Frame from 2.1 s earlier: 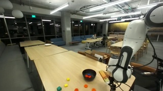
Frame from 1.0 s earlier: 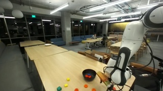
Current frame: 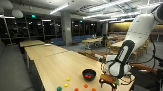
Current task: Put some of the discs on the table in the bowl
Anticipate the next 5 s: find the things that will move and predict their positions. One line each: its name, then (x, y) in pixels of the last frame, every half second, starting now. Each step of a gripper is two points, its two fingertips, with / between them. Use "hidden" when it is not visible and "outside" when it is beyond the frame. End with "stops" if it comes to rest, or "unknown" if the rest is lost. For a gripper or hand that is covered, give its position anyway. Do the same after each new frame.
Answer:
yellow disc: hidden hidden hidden hidden hidden hidden hidden (104, 84) (101, 81) (96, 75) (91, 69)
gripper: outside/(102, 87) outside/(101, 89) outside/(101, 90) outside outside outside outside outside/(103, 90) (103, 78)/(99, 77) (97, 70)/(93, 68) (93, 69)/(90, 68)

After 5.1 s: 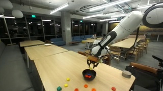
yellow disc: (91, 69) (89, 74) (88, 76) stops
gripper: (93, 69)/(89, 68) (94, 70)/(87, 68) (92, 74)/(84, 74) (93, 80)/(85, 82) (94, 84)/(86, 85) (99, 84)/(91, 86) (99, 87)/(91, 89) stops

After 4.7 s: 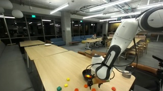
orange disc: (94, 90) (94, 90) (94, 90) (94, 89) (93, 86) (93, 82) (92, 77) (90, 72) (90, 73) (91, 77) (91, 77)
gripper: (99, 87)/(90, 89) (99, 86)/(91, 88) (98, 88)/(90, 90) (97, 90)/(92, 90) (96, 90)/(93, 90) (94, 82)/(91, 83) (93, 74)/(90, 74) (92, 71)/(89, 70) (92, 72)/(87, 71) (96, 65)/(89, 64) (106, 60)/(98, 60)

